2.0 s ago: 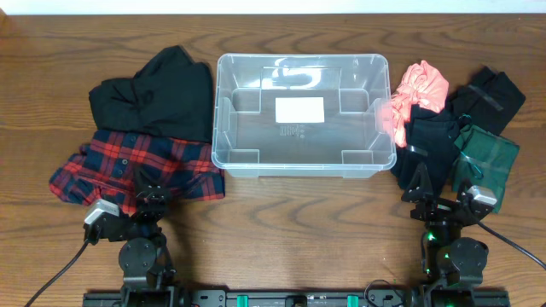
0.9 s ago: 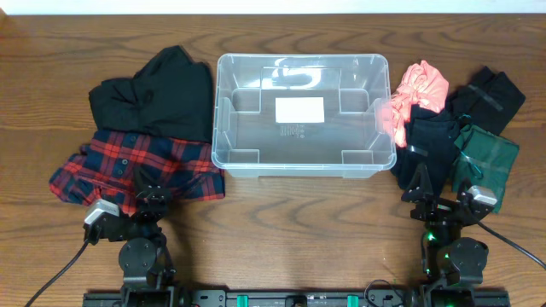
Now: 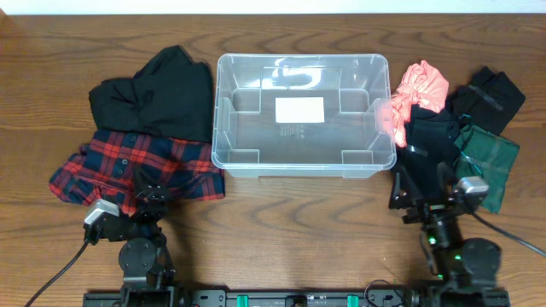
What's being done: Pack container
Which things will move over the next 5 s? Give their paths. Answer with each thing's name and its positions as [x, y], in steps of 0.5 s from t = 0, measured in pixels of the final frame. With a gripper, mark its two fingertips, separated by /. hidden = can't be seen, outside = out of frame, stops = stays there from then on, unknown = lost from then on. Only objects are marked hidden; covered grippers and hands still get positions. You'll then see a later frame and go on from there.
green taped cloth bundle: [485, 167] [485, 167] [485, 167] [484, 167] [482, 150] [481, 108] [354, 75] [271, 98] [260, 108] [261, 111] [263, 114]
robot's right gripper: [402, 162]/[440, 162] [428, 125]/[474, 139] [489, 123]/[525, 155] [500, 148]/[527, 177] [483, 167]/[486, 171] [501, 115]/[504, 117] [352, 67]/[355, 68] [267, 93]/[269, 95] [286, 94]/[303, 103] [467, 75]/[496, 101] [496, 108]/[518, 135]

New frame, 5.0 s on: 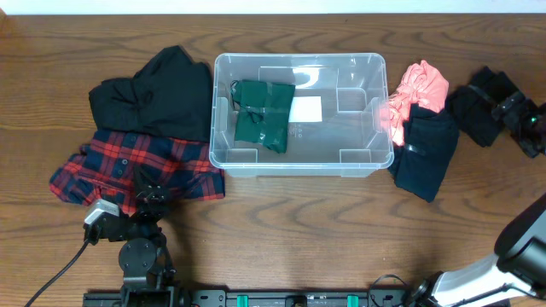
black taped cloth bundle: [486, 104] [485, 104] [483, 113] [414, 67] [328, 86] [314, 109] [318, 115] stops
navy taped cloth bundle: [426, 153] [426, 153] [426, 153] [414, 160] [412, 162] [412, 162] [412, 162] [412, 162] [397, 147] [371, 122] [345, 97]
robot's right gripper: [496, 108]/[518, 135] [485, 111]/[498, 131] [485, 130]/[486, 131] [437, 71]/[437, 71] [322, 95]/[323, 95] [314, 109]/[329, 115] [419, 76]/[441, 91] [439, 139]/[457, 163] [419, 156]/[421, 159] [439, 116]/[440, 116] [359, 80]/[360, 81]

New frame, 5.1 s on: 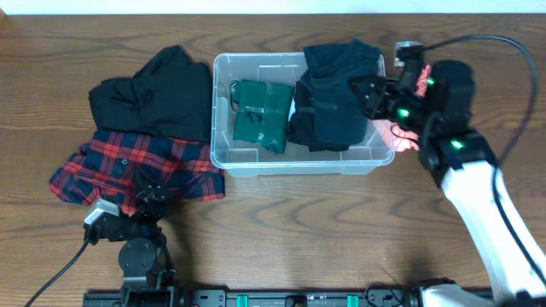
navy taped cloth bundle: [340, 92] [339, 105] [352, 105] stops
pink garment: [413, 108] [413, 108] [413, 110] [413, 110] [412, 112] [397, 118] [341, 118] [286, 118] [265, 119] stops
robot's right gripper: [350, 79]/[351, 79] [346, 93]/[360, 99] [412, 66]/[428, 75] [442, 96]/[460, 113] [425, 103]/[435, 116] [437, 107]/[438, 107] [377, 74]/[378, 75] [265, 98]/[270, 100] [297, 102]/[328, 107] [372, 111]/[421, 105] [400, 172]/[454, 164]

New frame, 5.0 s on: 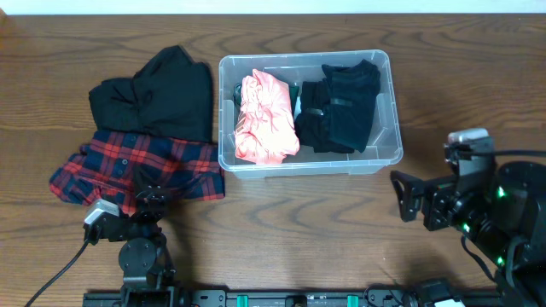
robot's left gripper: [107, 195]/[136, 169] [107, 195]/[136, 169] [107, 195]/[136, 169] [107, 195]/[136, 169] [107, 195]/[136, 169] [107, 195]/[136, 169] [107, 195]/[136, 169] [107, 195]/[136, 169] [145, 186]/[176, 171] [116, 168]/[162, 149] [83, 197]/[108, 160]
robot's right gripper: [398, 172]/[451, 163] [421, 173]/[478, 168] [405, 199]/[453, 199] [401, 186]/[446, 188] stops

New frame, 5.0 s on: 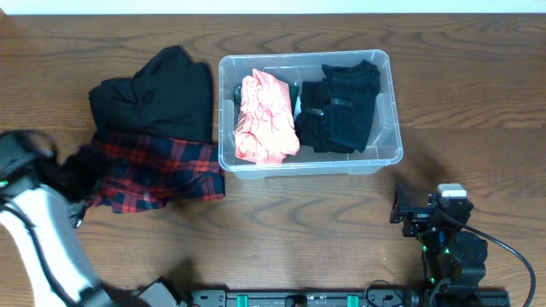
red plaid shirt: [146, 171] [148, 171] [159, 149] [176, 114] [193, 79] [227, 85] [266, 101] [305, 117] [310, 118] stops
robot's left gripper: [82, 200]/[105, 162] [98, 205]/[107, 170] [116, 182]/[117, 179] [94, 147]/[95, 145] [168, 84]/[169, 82] [314, 49]/[316, 48] [308, 100]/[310, 98] [239, 149]/[270, 136] [238, 107]/[239, 107] [255, 129]/[255, 128] [252, 82]/[275, 81]

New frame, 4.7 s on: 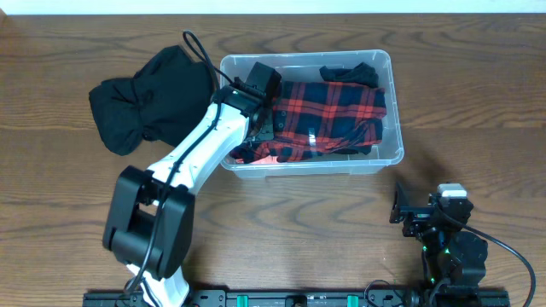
large black garment: [154, 103] [154, 103] [154, 103] [154, 103] [154, 103] [155, 103] [163, 99] [216, 93] [281, 86] [333, 83] [337, 93]
robot's left gripper: [252, 129]/[257, 129] [258, 67]/[281, 68] [257, 107]/[277, 109] [112, 87]/[150, 72] [76, 142]/[94, 114] [104, 142]/[117, 118] [124, 126]/[126, 122] [109, 100]/[110, 100] [190, 64]/[191, 64] [350, 39]/[351, 40] [352, 70]/[353, 70]

